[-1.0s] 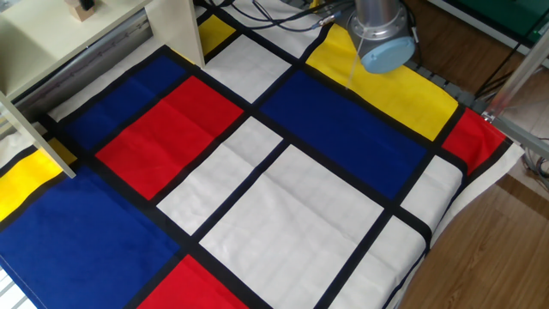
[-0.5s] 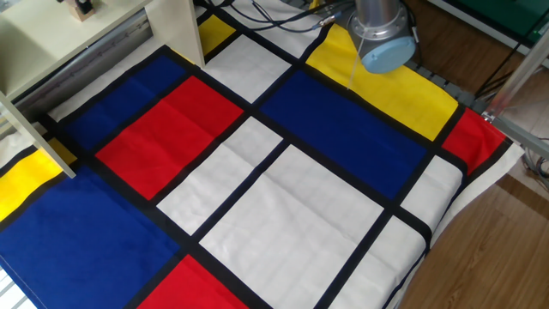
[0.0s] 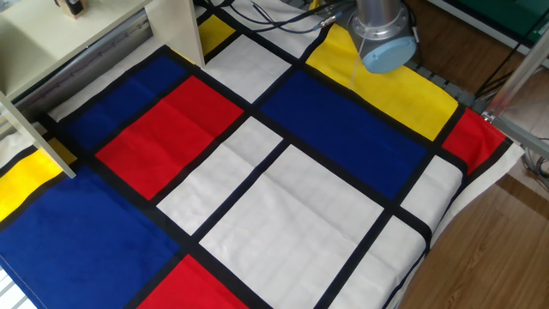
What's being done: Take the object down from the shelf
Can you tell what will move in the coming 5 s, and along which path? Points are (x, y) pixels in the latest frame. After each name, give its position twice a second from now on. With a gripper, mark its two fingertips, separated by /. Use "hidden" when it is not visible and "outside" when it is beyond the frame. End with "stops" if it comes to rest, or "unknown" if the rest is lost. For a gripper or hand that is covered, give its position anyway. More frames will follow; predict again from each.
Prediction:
small wooden cube: (73, 8) (74, 3) (81, 0) (95, 1) (111, 15) (129, 32) (134, 39) (135, 44) (143, 50) (148, 58) (164, 92)
black robot gripper: (77, 13)/(67, 3) (78, 8)/(67, 1) (83, 6)/(73, 0) (96, 9)/(87, 0) (115, 23)/(105, 13) (134, 39)/(124, 28) (140, 46)/(129, 35) (141, 51)/(131, 40) (149, 57)/(138, 46) (154, 65)/(143, 54) (170, 99)/(159, 88)

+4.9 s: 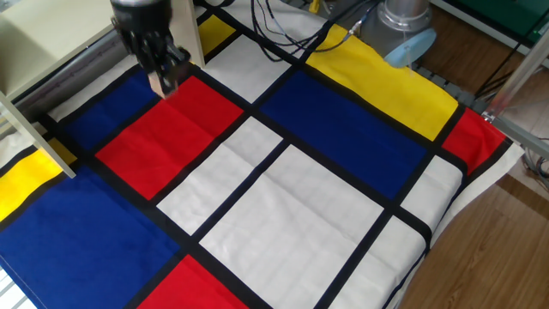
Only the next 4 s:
small wooden cube: (163, 84) (169, 123) (166, 143) (160, 163) (157, 175) (157, 173) (160, 165) (158, 184) (154, 216)
black robot gripper: (169, 91)/(158, 80) (174, 130)/(163, 120) (172, 150)/(161, 140) (166, 169)/(155, 159) (163, 180)/(152, 171) (162, 179)/(151, 169) (165, 172)/(154, 163) (167, 170)/(152, 158) (171, 167)/(148, 152)

